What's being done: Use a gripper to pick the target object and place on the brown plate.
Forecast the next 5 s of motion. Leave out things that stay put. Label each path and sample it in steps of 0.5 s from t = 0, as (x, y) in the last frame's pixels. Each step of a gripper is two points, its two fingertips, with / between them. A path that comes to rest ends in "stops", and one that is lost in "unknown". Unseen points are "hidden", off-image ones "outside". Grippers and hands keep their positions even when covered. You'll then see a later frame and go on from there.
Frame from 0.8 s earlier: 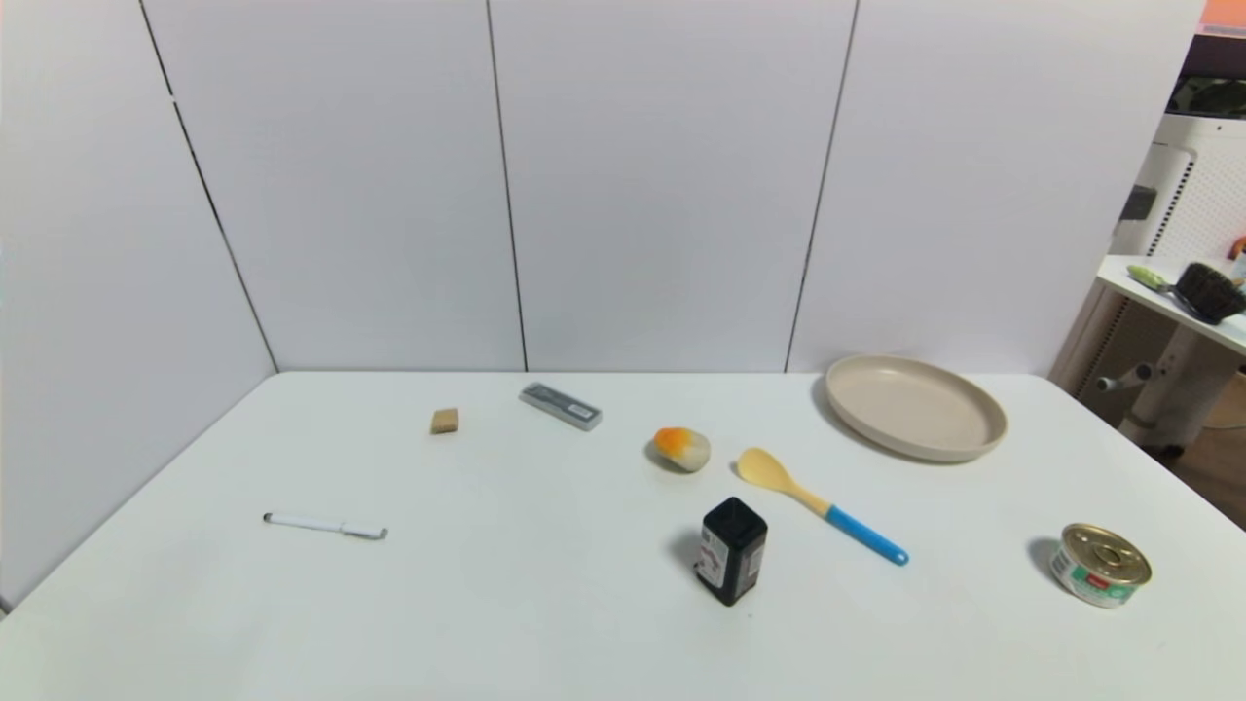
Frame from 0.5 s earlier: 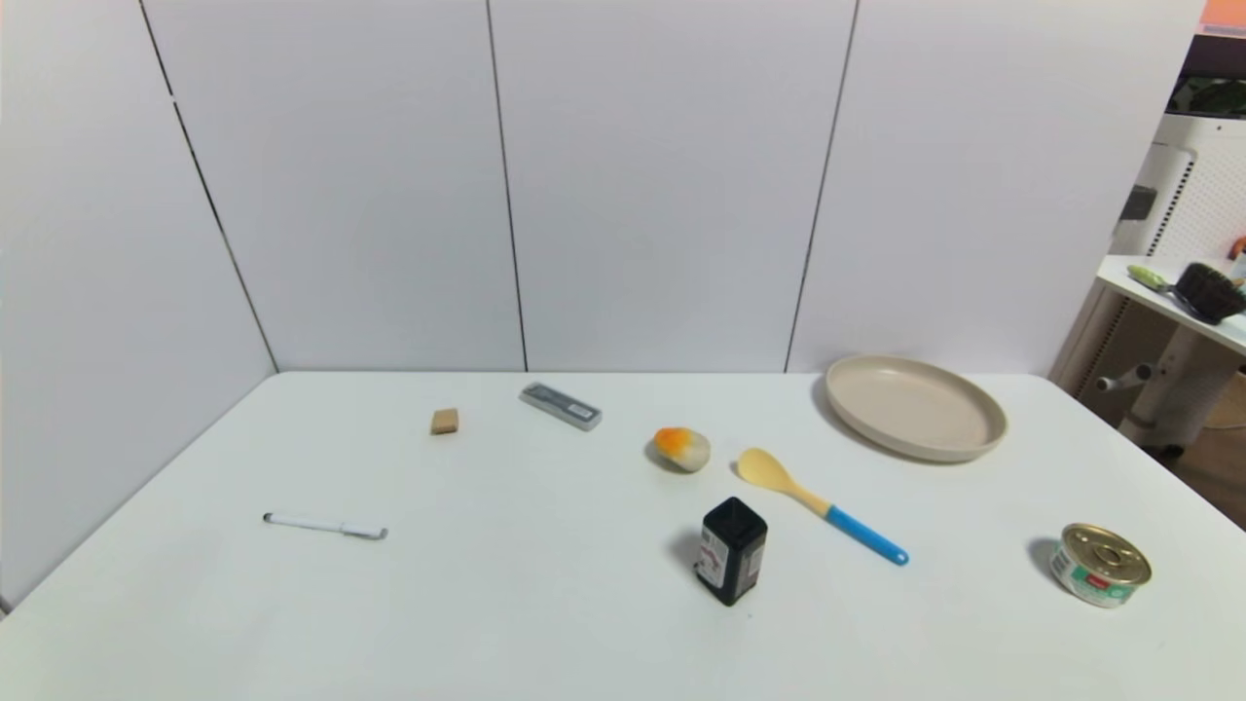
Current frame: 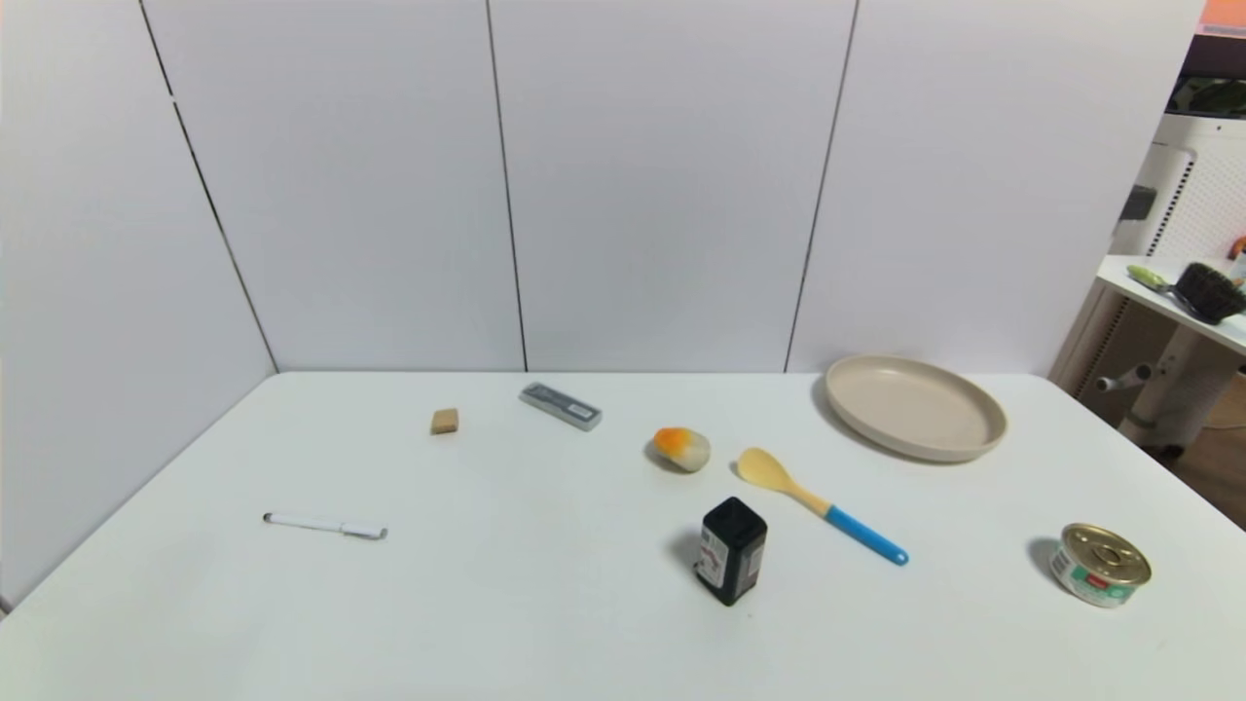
black robot gripper: outside outside (1156, 419)/(1244, 438) (1114, 485)/(1244, 507) (1087, 519)/(1215, 540) (1061, 543)/(1184, 563) (1046, 554)/(1165, 572) (1036, 561)/(1154, 578) stops

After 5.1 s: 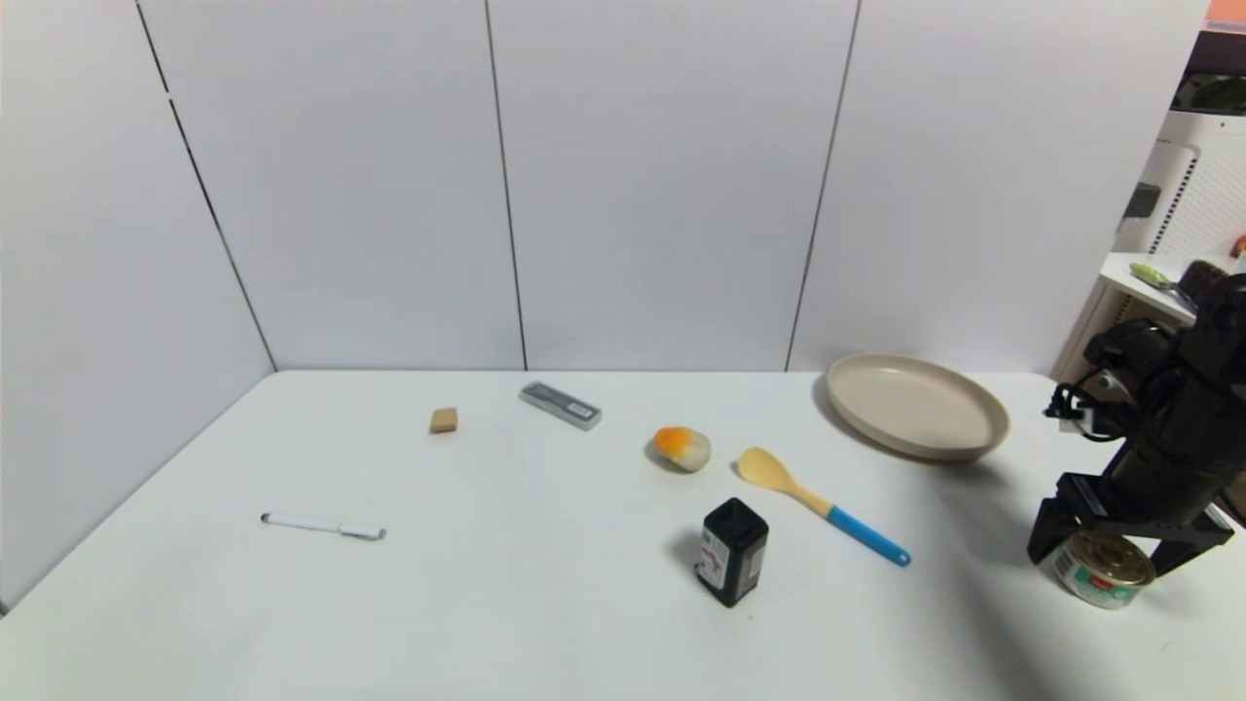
small tin can with green label: (1102, 565) (1102, 566) (1100, 563) (1087, 502) (975, 384) (934, 408) (907, 423) stops
black robot gripper: (1034, 561)/(1147, 578) (1050, 564)/(1138, 575) (1051, 561)/(1137, 571) (1039, 500)/(1121, 509) (936, 378)/(1005, 384) (921, 380)/(988, 381) (938, 358)/(1009, 358) (1028, 322)/(1115, 325) outside outside outside

